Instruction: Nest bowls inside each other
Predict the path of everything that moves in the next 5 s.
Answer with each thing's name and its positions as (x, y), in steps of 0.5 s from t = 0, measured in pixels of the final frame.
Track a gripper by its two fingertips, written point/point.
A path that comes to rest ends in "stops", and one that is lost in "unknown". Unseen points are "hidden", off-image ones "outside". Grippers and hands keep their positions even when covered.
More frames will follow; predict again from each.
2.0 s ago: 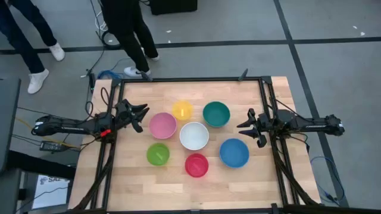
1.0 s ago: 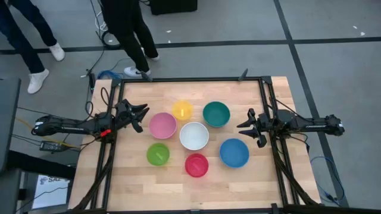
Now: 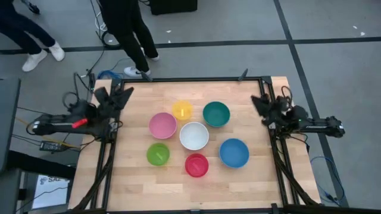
teal bowl: (216, 114) (216, 114) (216, 114) (216, 114) (216, 114) (216, 114) (216, 114) (216, 114) (216, 114) (213, 115) (208, 115)
robot's left gripper: (135, 88)/(134, 90) (144, 89)/(147, 92) (162, 93)/(164, 95) (168, 90)/(170, 92) (164, 98)/(166, 99) (156, 103)/(160, 105) (148, 104)/(154, 105) (151, 101)/(157, 102) (151, 101)/(157, 102) (152, 100)/(158, 101) (155, 97)/(160, 98)
robot's right gripper: (253, 98)/(252, 95) (240, 97)/(241, 94) (220, 83)/(221, 80) (222, 70)/(222, 67) (223, 68)/(226, 67) (221, 84)/(226, 81) (224, 96)/(229, 93) (221, 104)/(226, 99) (220, 109)/(224, 104) (220, 108)/(221, 106) (223, 103)/(223, 103)

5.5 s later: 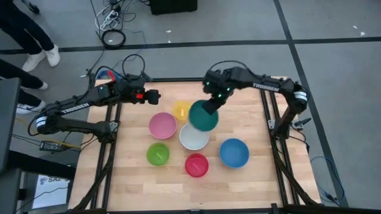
teal bowl: (204, 116) (196, 130) (194, 134) stops
blue bowl: (234, 153) (234, 153) (234, 153) (234, 153) (234, 152) (235, 150) (236, 149) (236, 148) (236, 147) (226, 142) (205, 134)
robot's left gripper: (155, 94)/(161, 95) (158, 91)/(163, 91) (158, 92)/(163, 93) (149, 99)/(156, 101) (147, 100)/(154, 102) (147, 100)/(154, 102) (147, 100)/(154, 102) (147, 100)/(154, 102) (147, 100)/(154, 102) (148, 99)/(155, 101) (148, 97)/(155, 99)
robot's right gripper: (211, 109)/(211, 109) (202, 123)/(202, 123) (202, 127)/(204, 124) (214, 118)/(218, 114) (233, 130)/(236, 126) (238, 146)/(240, 141) (240, 148)/(243, 143) (234, 136)/(236, 132) (239, 137)/(241, 133) (240, 134)/(240, 134) (211, 121)/(211, 121)

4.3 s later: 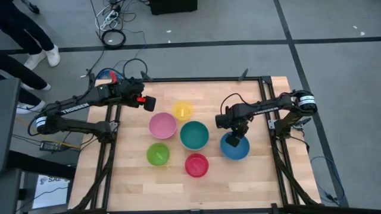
blue bowl: (235, 146) (213, 137) (196, 133) (196, 138) stops
pink bowl: (163, 125) (163, 125) (163, 125) (163, 125) (163, 125) (163, 125) (163, 126) (165, 125) (171, 119) (179, 116) (188, 125)
small yellow bowl: (182, 110) (182, 110) (182, 110) (182, 110) (182, 110) (182, 110) (182, 110) (184, 108) (192, 97) (195, 93) (195, 93)
robot's left gripper: (148, 100)/(154, 102) (149, 98)/(155, 100) (150, 97)/(156, 98) (150, 97)/(156, 98) (148, 104)/(155, 105) (149, 113)/(156, 116) (152, 116)/(158, 119) (157, 117)/(157, 118) (158, 118)/(158, 118) (168, 102)/(168, 102) (177, 117)/(178, 118)
robot's right gripper: (240, 136)/(240, 136) (226, 124)/(226, 124) (203, 123)/(203, 123) (206, 125)/(208, 122) (215, 105)/(218, 102) (215, 107)/(218, 104) (214, 107)/(217, 104) (214, 107)/(217, 104) (214, 107)/(217, 104) (227, 101)/(231, 98) (240, 92)/(244, 91)

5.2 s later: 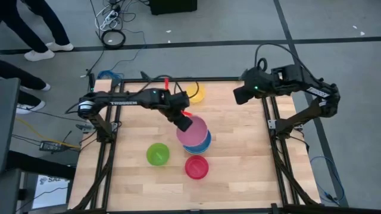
pink bowl: (192, 131) (194, 135) (194, 136) stops
robot's left gripper: (182, 122)/(183, 122) (184, 124)/(186, 125) (184, 128)/(186, 129) (186, 121)/(187, 122) (183, 126)/(185, 128) (185, 121)/(186, 122) (184, 123)/(186, 125) (184, 130)/(186, 132) (186, 120)/(188, 122) (170, 83)/(172, 84) (168, 83)/(170, 84)
robot's right gripper: (241, 92)/(245, 90) (232, 99)/(236, 97) (222, 103)/(226, 100) (222, 103)/(226, 100) (222, 103)/(226, 100) (222, 103)/(226, 100) (222, 103)/(226, 100) (222, 103)/(226, 100) (220, 97)/(223, 94) (198, 92)/(201, 90) (193, 98)/(195, 95)

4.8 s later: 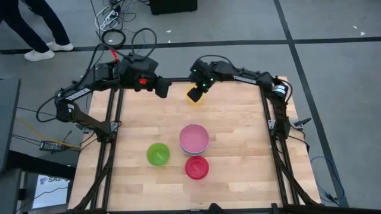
small yellow bowl: (195, 93) (195, 93) (199, 94) (202, 95) (202, 108) (200, 123) (195, 135) (194, 139) stops
robot's left gripper: (169, 82)/(171, 83) (166, 85)/(169, 86) (166, 84)/(168, 85) (165, 85)/(168, 86) (147, 94)/(149, 96) (153, 101)/(155, 103) (153, 119)/(156, 121) (152, 130)/(154, 132) (152, 138)/(155, 139) (151, 145)/(153, 147) (150, 146)/(152, 148)
robot's right gripper: (192, 97)/(195, 94) (192, 98)/(195, 93) (192, 104)/(196, 99) (197, 106)/(198, 104) (202, 106)/(202, 106) (197, 136)/(197, 136) (195, 145)/(195, 143) (200, 130)/(202, 126) (215, 110)/(218, 106) (214, 114)/(216, 110) (212, 117)/(214, 113)

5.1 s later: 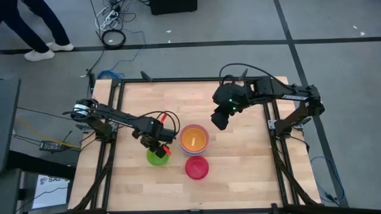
small green bowl: (158, 154) (158, 154) (158, 157) (175, 137) (188, 134) (192, 137) stops
robot's left gripper: (150, 147)/(153, 149) (148, 146)/(152, 150) (152, 152)/(152, 152) (164, 131)/(164, 131) (180, 129)/(180, 129) (181, 133)/(184, 135) (182, 129)/(186, 131) (163, 102)/(166, 106) (146, 100)/(149, 105) (143, 98)/(145, 103) (143, 98)/(145, 102)
robot's right gripper: (212, 117)/(214, 112) (212, 115)/(214, 111) (212, 116)/(215, 112) (219, 114)/(223, 110) (228, 110)/(232, 107) (228, 113)/(232, 109) (229, 113)/(232, 109) (227, 140)/(232, 137) (206, 165)/(211, 164) (205, 169)/(209, 168) (204, 169)/(205, 169)

